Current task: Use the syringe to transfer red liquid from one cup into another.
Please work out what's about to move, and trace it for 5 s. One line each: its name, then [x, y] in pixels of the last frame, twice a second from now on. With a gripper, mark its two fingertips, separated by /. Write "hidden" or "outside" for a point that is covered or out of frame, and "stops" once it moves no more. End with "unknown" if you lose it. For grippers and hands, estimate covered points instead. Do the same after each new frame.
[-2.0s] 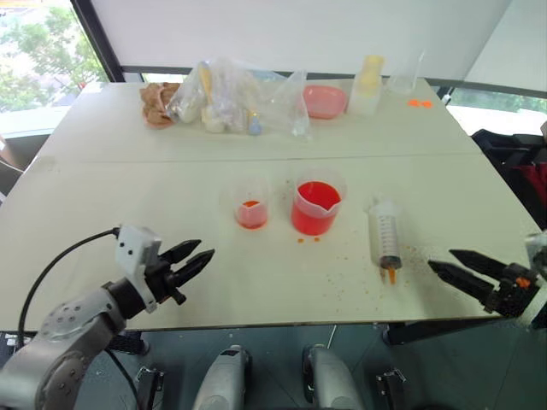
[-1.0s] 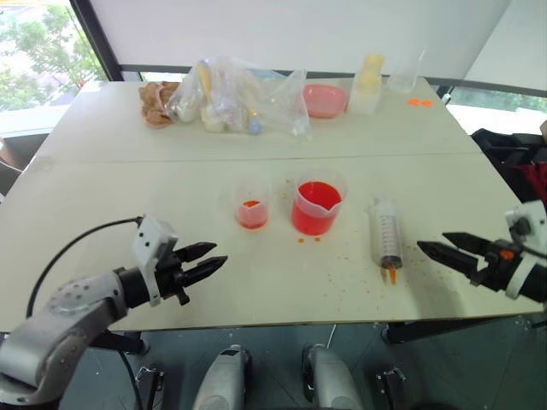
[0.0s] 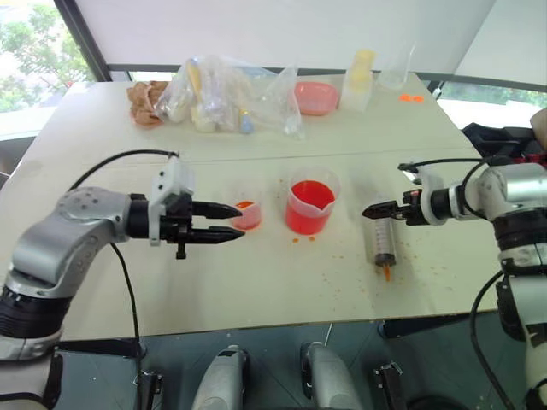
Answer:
clear syringe with orange tip: [383, 235] [385, 240] [395, 241] [397, 243] [391, 79] [334, 106] [317, 139] [309, 151] [311, 151] [314, 147] [309, 150]
left gripper: [243, 214]/[245, 233] [238, 216]/[242, 235] [240, 214]/[244, 231] [240, 211]/[245, 230] [222, 143]/[228, 161] [252, 100]/[260, 120] [288, 75]/[296, 97] [313, 80]/[320, 103] [323, 93]/[321, 103] [327, 83]/[324, 93] [312, 63]/[322, 97]
right gripper: [362, 214]/[370, 210] [362, 214]/[370, 211] [359, 231]/[368, 227] [377, 240]/[394, 227] [370, 74]/[406, 59] [316, 105]/[351, 98] [300, 136]/[332, 132] [293, 149]/[322, 143] [296, 150]/[324, 145] [297, 149]/[327, 146] [292, 155]/[320, 151]

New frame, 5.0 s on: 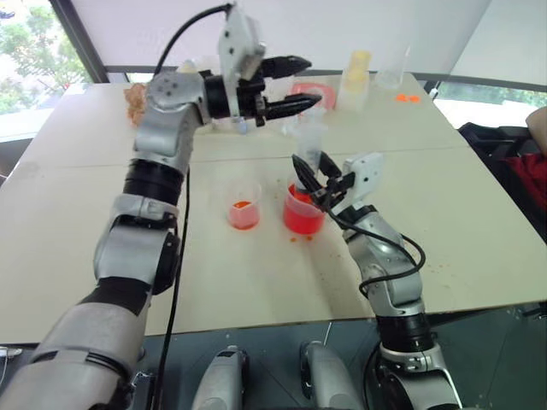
clear syringe with orange tip: [309, 150] [324, 133] [240, 102] [227, 147] [226, 146] [223, 150] [224, 149] [226, 148] [228, 147] [231, 149] [231, 127]
left gripper: [312, 63]/[322, 97] [242, 98]/[251, 122] [191, 155]/[207, 175] [193, 134]/[212, 155] [199, 59]/[222, 83] [199, 67]/[220, 95] [199, 74]/[215, 97] [211, 77]/[218, 91] [217, 79]/[222, 91] [218, 87]/[229, 102] [188, 68]/[208, 86]
right gripper: [292, 155]/[320, 151] [307, 135]/[338, 133] [220, 112]/[256, 107] [210, 149]/[238, 139] [209, 148]/[237, 138] [209, 153]/[235, 142] [210, 153]/[237, 143] [212, 152]/[238, 143] [213, 148]/[240, 139] [215, 147]/[243, 139] [213, 126]/[244, 120]

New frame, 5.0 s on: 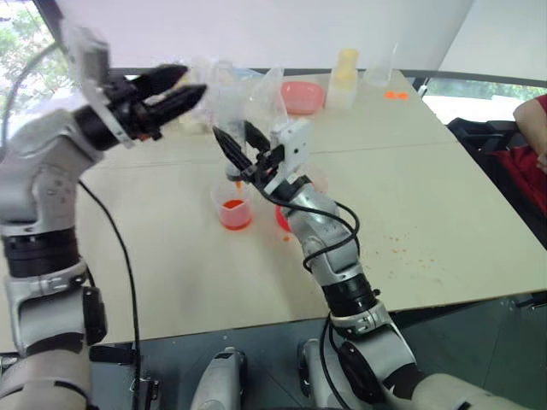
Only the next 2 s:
clear syringe with orange tip: [231, 127] [378, 61] [397, 210] [374, 222] [368, 223]
left gripper: [188, 68]/[208, 86] [227, 188]/[242, 209] [246, 237]/[262, 260] [233, 238]/[246, 259] [213, 221]/[227, 239]
right gripper: [213, 126]/[244, 120] [370, 36]/[382, 32] [379, 198]/[387, 196] [368, 203]/[379, 201] [373, 195]/[387, 192]

